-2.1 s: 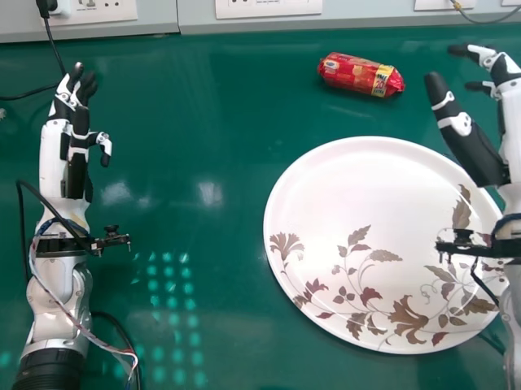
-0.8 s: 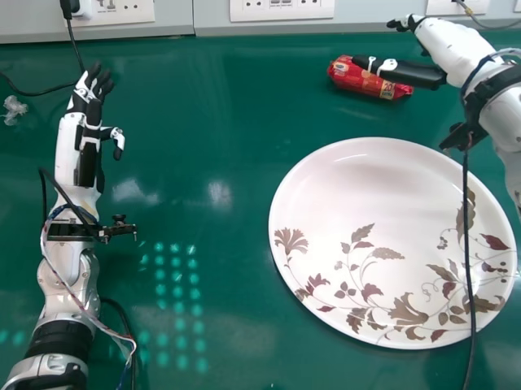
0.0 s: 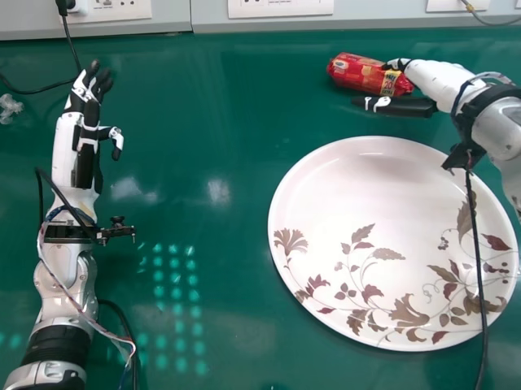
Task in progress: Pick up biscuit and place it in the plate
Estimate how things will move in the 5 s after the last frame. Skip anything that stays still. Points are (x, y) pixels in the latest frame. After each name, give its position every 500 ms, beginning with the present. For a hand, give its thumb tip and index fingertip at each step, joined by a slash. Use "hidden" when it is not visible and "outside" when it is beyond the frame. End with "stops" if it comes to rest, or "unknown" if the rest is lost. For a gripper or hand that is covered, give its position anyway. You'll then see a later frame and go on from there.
red biscuit packet: (370, 76) (370, 76) (369, 75) (369, 75) (369, 75) (368, 73) (367, 72) (365, 70) (361, 69) stops
left robot hand: (93, 102)/(95, 61) (93, 102)/(95, 61) (91, 101)/(93, 60) (90, 100)/(91, 59) (88, 99)/(89, 58) (85, 100)/(85, 56) (82, 102)/(83, 57) (77, 104)/(78, 58) (71, 104)/(71, 56) stops
right robot hand: (352, 101)/(383, 67) (356, 92)/(388, 58) (354, 92)/(387, 59) (352, 91)/(386, 60) (351, 91)/(384, 61) (352, 91)/(386, 61) (356, 91)/(394, 62) (363, 93)/(401, 65) (366, 90)/(402, 68) (380, 62)/(401, 57) (383, 58)/(403, 56)

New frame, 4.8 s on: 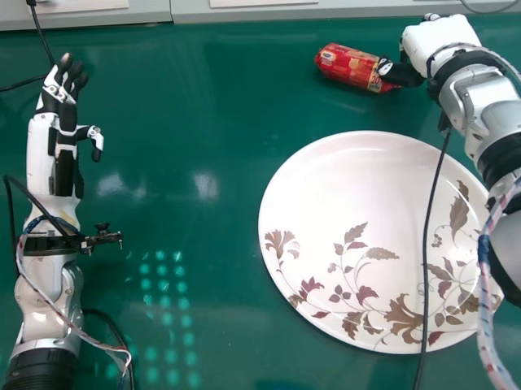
red biscuit packet: (357, 68) (361, 71) (360, 71) (358, 69) (355, 67) (350, 66) (348, 65) (345, 67) (346, 58) (348, 42) (357, 43)
left robot hand: (68, 103)/(68, 54) (68, 103)/(69, 53) (68, 106)/(66, 56) (65, 107)/(64, 55) (62, 107)/(61, 54) (57, 107)/(56, 53) (55, 107)/(54, 53) (51, 112)/(47, 52) (51, 116)/(45, 54) (53, 117)/(45, 57) (61, 117)/(54, 60)
right robot hand: (382, 59)/(402, 57) (384, 57)/(404, 55) (354, 72)/(390, 38) (342, 81)/(381, 41) (330, 82)/(373, 51) (324, 84)/(367, 52) (322, 85)/(365, 53) (331, 79)/(362, 55) (336, 67)/(363, 47) (339, 50)/(367, 31) (350, 53)/(380, 32)

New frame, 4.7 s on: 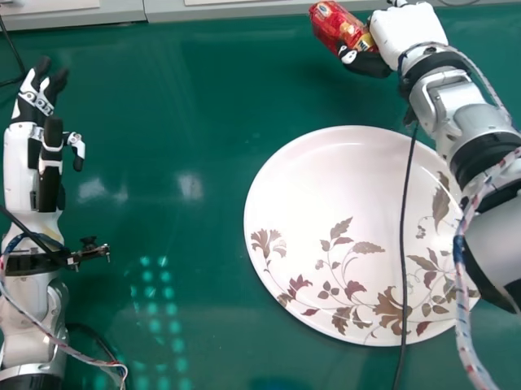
red biscuit packet: (348, 36) (364, 49) (379, 61) (392, 90) (391, 171) (369, 197) (362, 200) (358, 203) (360, 204) (363, 202) (369, 202)
left robot hand: (54, 118)/(46, 58) (65, 117)/(60, 62) (76, 116)/(75, 66) (86, 115)/(87, 71) (87, 116)/(90, 75) (89, 117)/(92, 77) (89, 117)/(92, 77) (89, 116)/(92, 76) (92, 114)/(94, 74) (100, 110)/(101, 71) (109, 97)/(107, 62)
right robot hand: (340, 44)/(369, 24) (356, 58)/(387, 36) (372, 73)/(405, 48) (386, 104)/(421, 78) (386, 185)/(420, 163) (363, 211)/(394, 184) (352, 222)/(380, 171) (358, 191)/(387, 130) (390, 99)/(419, 53) (432, 12)/(431, 11) (435, 0)/(441, 0)

